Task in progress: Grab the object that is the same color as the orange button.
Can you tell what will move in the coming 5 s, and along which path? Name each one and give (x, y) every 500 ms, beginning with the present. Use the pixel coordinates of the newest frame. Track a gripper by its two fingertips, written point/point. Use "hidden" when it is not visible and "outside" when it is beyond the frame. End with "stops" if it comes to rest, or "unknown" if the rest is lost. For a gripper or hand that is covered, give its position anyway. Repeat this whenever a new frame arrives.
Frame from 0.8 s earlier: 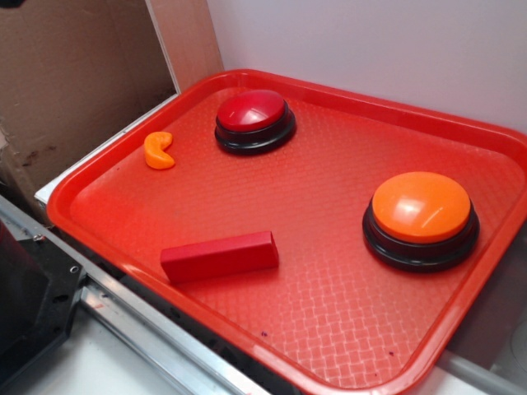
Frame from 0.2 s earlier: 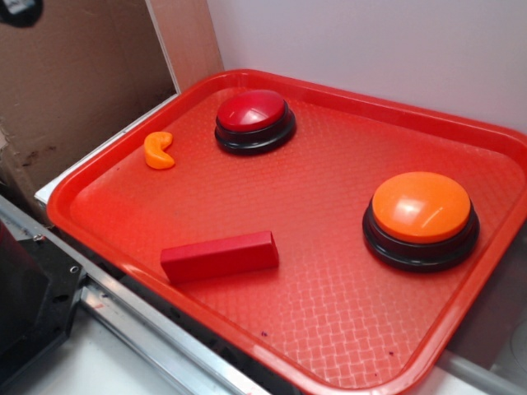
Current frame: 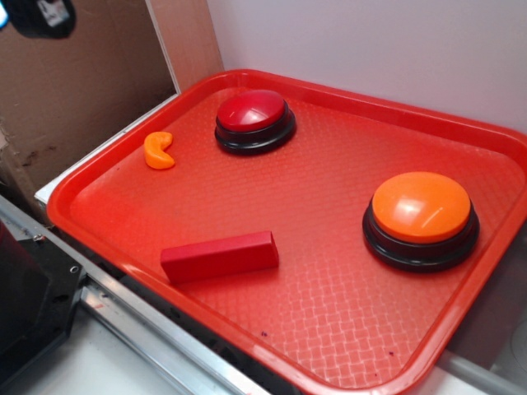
orange curved piece: (159, 151) (159, 151) (159, 151) (159, 151) (159, 151) (159, 151) (159, 151) (160, 149) (162, 146) (158, 141) (151, 135)
robot's right gripper: (7, 25)/(63, 29) (39, 86)/(107, 68) (96, 124)/(156, 100) (118, 151)/(173, 128) (129, 158)/(181, 135) (134, 164)/(185, 141) (143, 161)/(192, 137) (148, 159)/(186, 139) (153, 156)/(179, 141) (151, 157)/(178, 143) (140, 138)/(168, 128)

